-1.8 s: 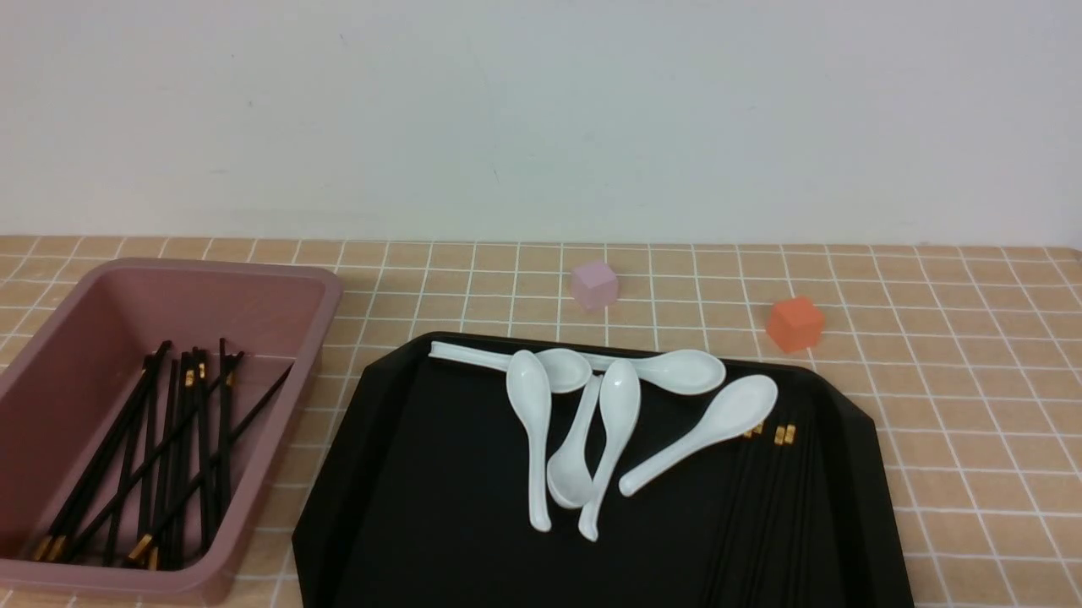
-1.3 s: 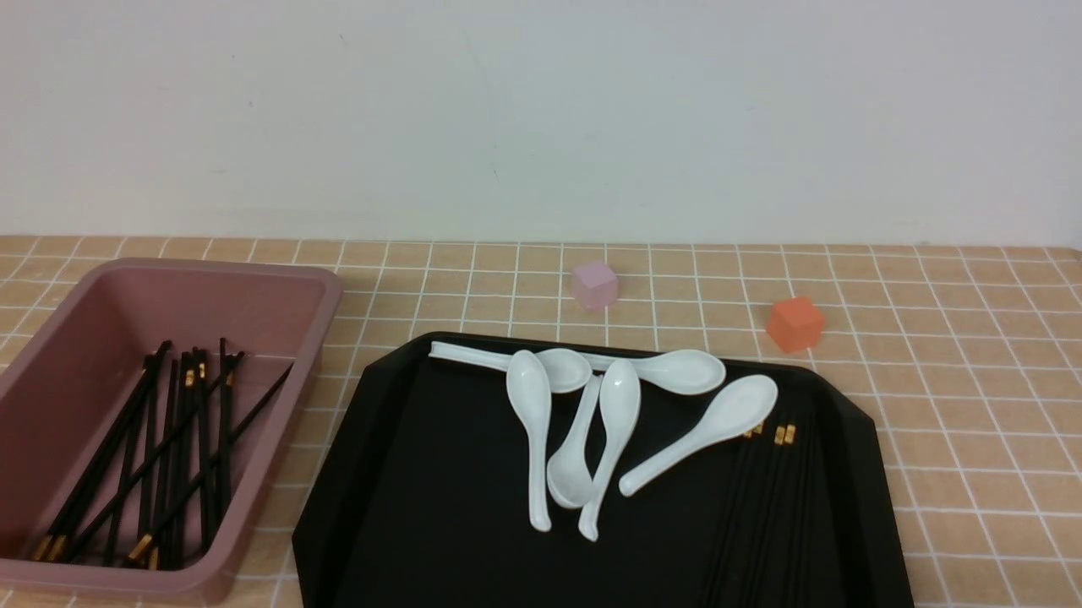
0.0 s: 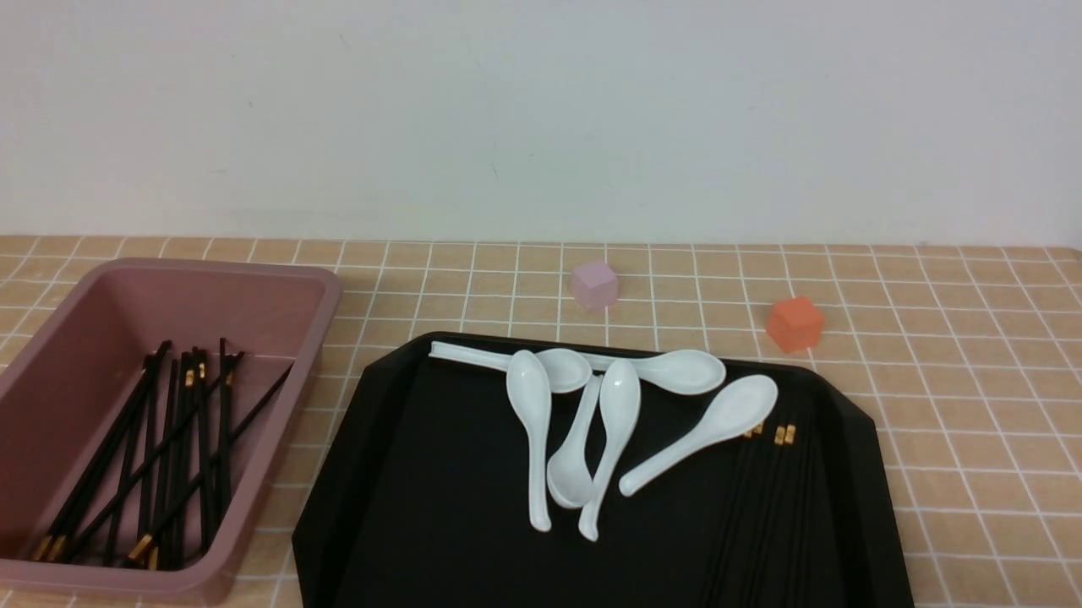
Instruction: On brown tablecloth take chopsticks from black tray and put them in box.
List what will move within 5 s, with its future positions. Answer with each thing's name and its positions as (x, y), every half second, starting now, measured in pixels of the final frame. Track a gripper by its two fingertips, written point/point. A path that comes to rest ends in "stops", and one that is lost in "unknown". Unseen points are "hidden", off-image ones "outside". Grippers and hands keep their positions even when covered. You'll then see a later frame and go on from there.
robot's right gripper: outside outside (980, 507)/(983, 508) (754, 458)/(759, 457) (748, 414)/(752, 414) (743, 436)/(750, 437) (710, 462)/(748, 471) (712, 482)/(749, 491) (717, 465)/(753, 474) (719, 457)/(755, 462) (723, 458)/(741, 460)

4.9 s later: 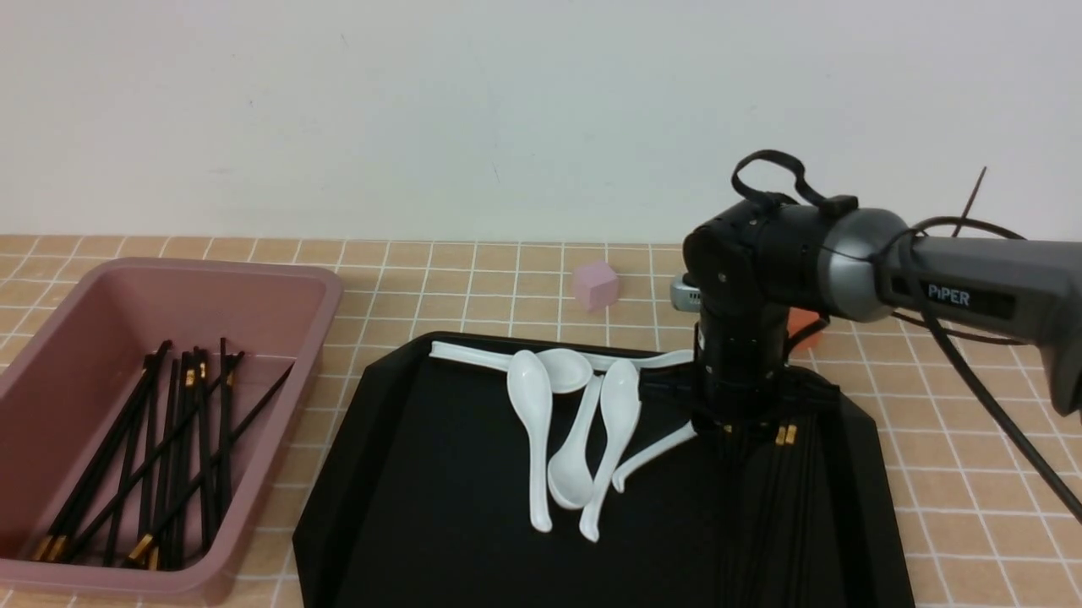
pair of black chopsticks with gold bands: (730, 517) (722, 502) (655, 352) (354, 305) (194, 390) (210, 459) stops
white soup spoon: (695, 424) (682, 423) (672, 422) stops
robot's right gripper: (724, 458)/(743, 460) (714, 463)/(733, 464) (698, 332)/(718, 335) (324, 147)/(344, 160) (224, 267)/(243, 277) (206, 316)/(253, 327) (307, 302)/(320, 300) (877, 51)/(878, 51) outside (1057, 496)/(1060, 493) (1031, 533)/(1035, 529)

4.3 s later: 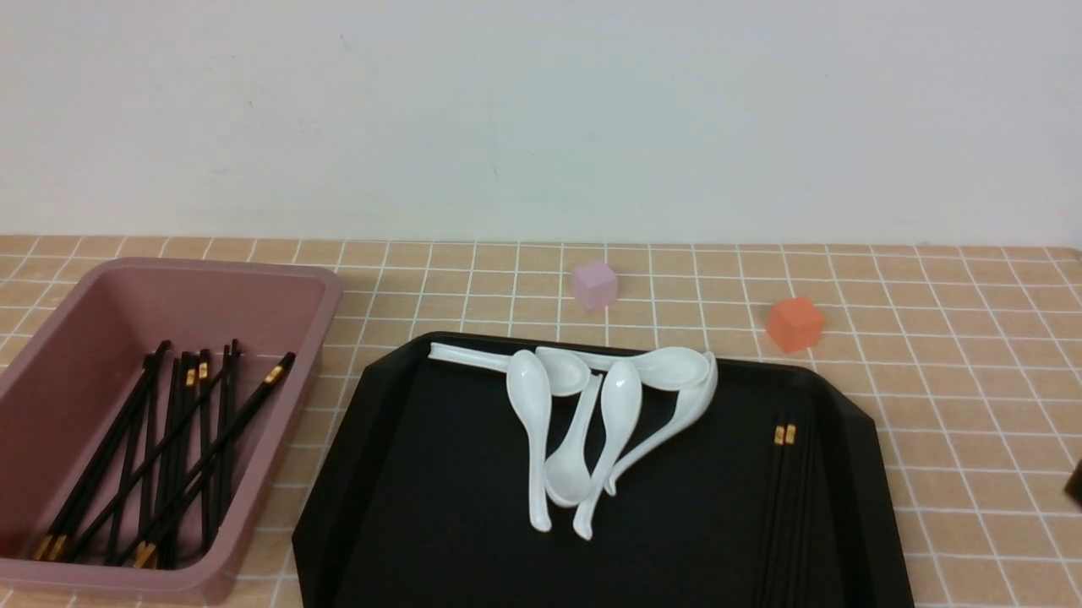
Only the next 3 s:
robot's right gripper: outside (1033, 529)/(1036, 526) (1020, 574)/(1025, 569) outside outside stops

